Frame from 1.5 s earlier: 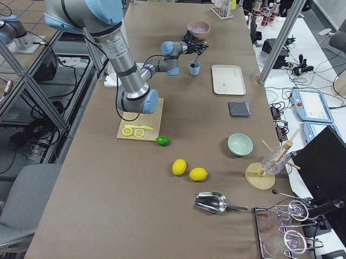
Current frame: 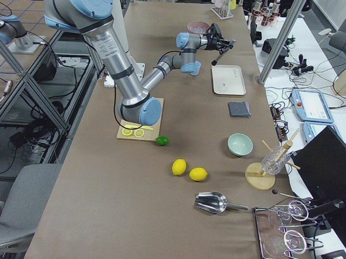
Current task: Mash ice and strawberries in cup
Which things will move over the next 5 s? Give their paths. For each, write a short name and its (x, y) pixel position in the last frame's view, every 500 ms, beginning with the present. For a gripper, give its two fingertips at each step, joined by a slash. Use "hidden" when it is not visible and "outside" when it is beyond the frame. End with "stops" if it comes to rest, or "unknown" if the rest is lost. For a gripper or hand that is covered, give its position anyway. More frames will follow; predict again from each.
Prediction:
steel muddler with black tip: (223, 52) (228, 83) (217, 100) (206, 115) (196, 128) (197, 130) (199, 132) (200, 133) (200, 134) (201, 135) hidden
robot's left gripper: outside outside outside outside/(204, 0) outside/(206, 2) stops
robot's right gripper: (231, 44)/(233, 48) (240, 77)/(240, 81) (223, 100)/(223, 104) (211, 116)/(211, 120) (207, 128)/(207, 132) (207, 132)/(207, 135) (210, 132)/(210, 135) (212, 132)/(212, 136) (214, 125)/(215, 137) (212, 122)/(213, 135) (197, 149)/(199, 166)

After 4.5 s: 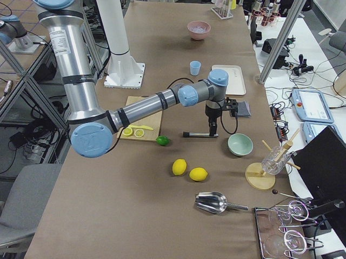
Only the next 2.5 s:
robot's left gripper: outside/(206, 4) outside/(206, 5) outside/(207, 4) outside outside outside
robot's right gripper: (211, 123)/(212, 136) (197, 150)/(199, 168) (187, 175)/(188, 195) (179, 183)/(178, 203) (176, 185)/(175, 206) (177, 185)/(176, 205)

